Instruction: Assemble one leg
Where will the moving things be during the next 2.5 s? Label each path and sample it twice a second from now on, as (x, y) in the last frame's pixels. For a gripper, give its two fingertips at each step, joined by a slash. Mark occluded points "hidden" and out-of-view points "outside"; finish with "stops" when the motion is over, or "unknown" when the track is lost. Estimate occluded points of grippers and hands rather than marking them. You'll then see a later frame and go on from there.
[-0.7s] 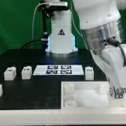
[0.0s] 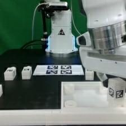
gripper: (109, 87)/outside (103, 90)/outside (105, 91)/outside (111, 90)/(123, 91) (116, 89)/(122, 93) (119, 89)/(120, 95)

